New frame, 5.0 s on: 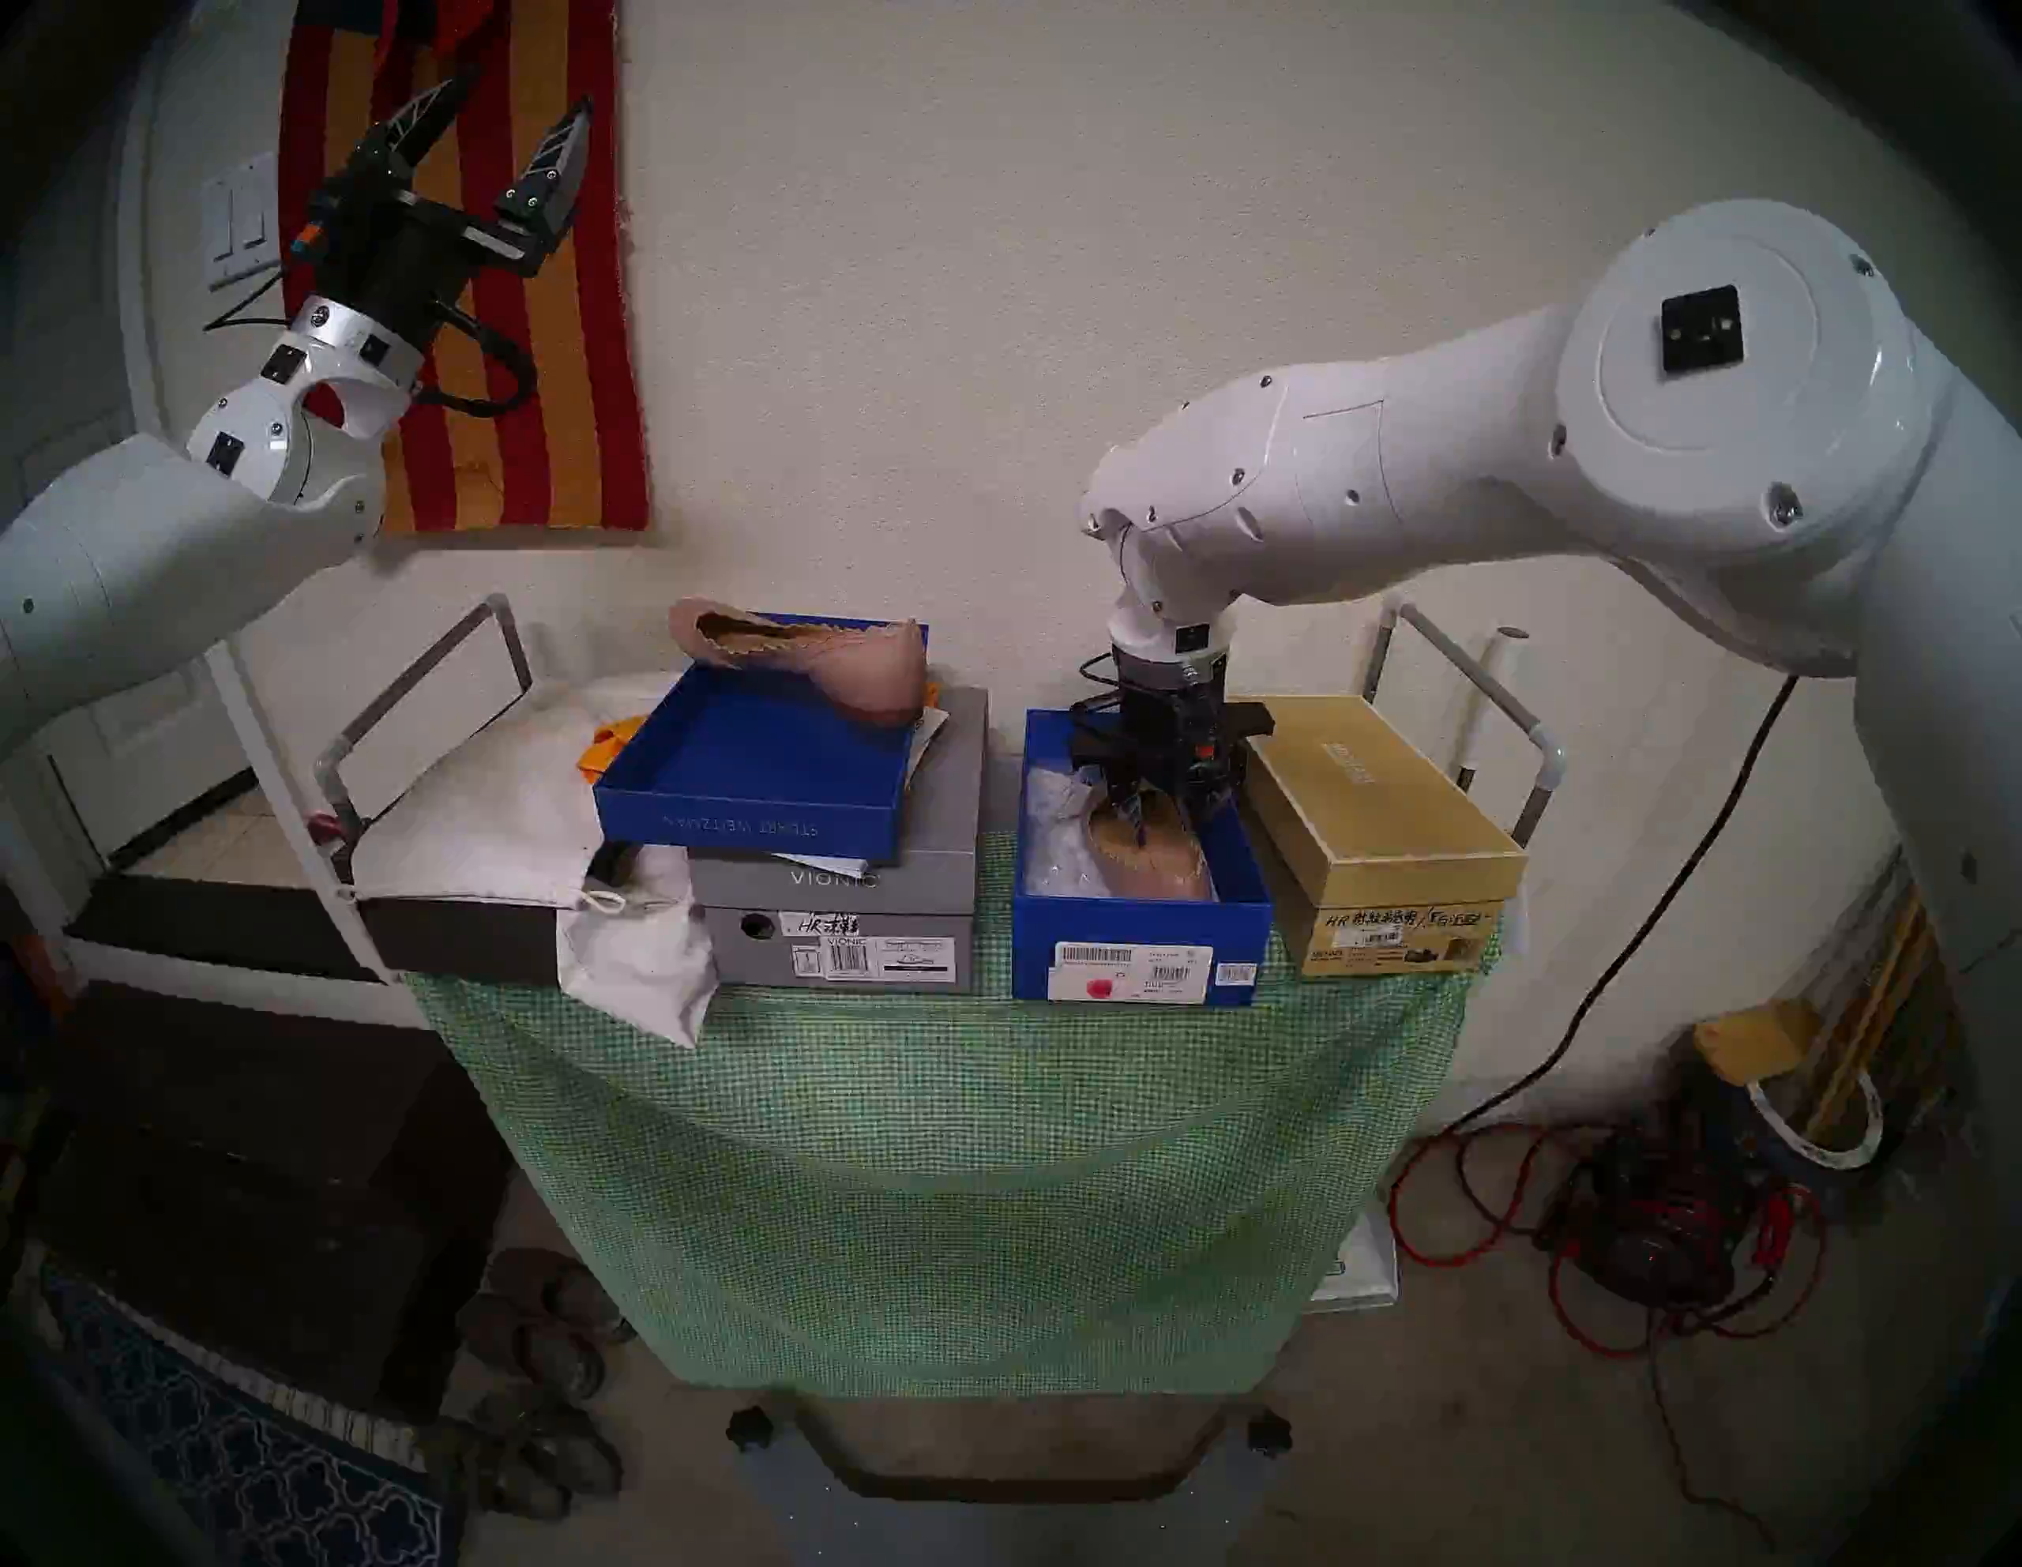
pink flat shoe: [1144, 840] [1151, 843] [1166, 847] [1169, 834] [1183, 820] stops
robot's right gripper: [1136, 832]/[1194, 823] [1158, 845]/[1201, 839] [1191, 857]/[1194, 857] [1200, 833]/[1203, 833] [1208, 797]/[1211, 797] [1200, 803]/[1203, 802] [1148, 747]/[1152, 748] [1160, 606]/[1165, 608] [1112, 477]/[1177, 543] [1246, 453]/[1284, 535] [1428, 345]/[1430, 440]

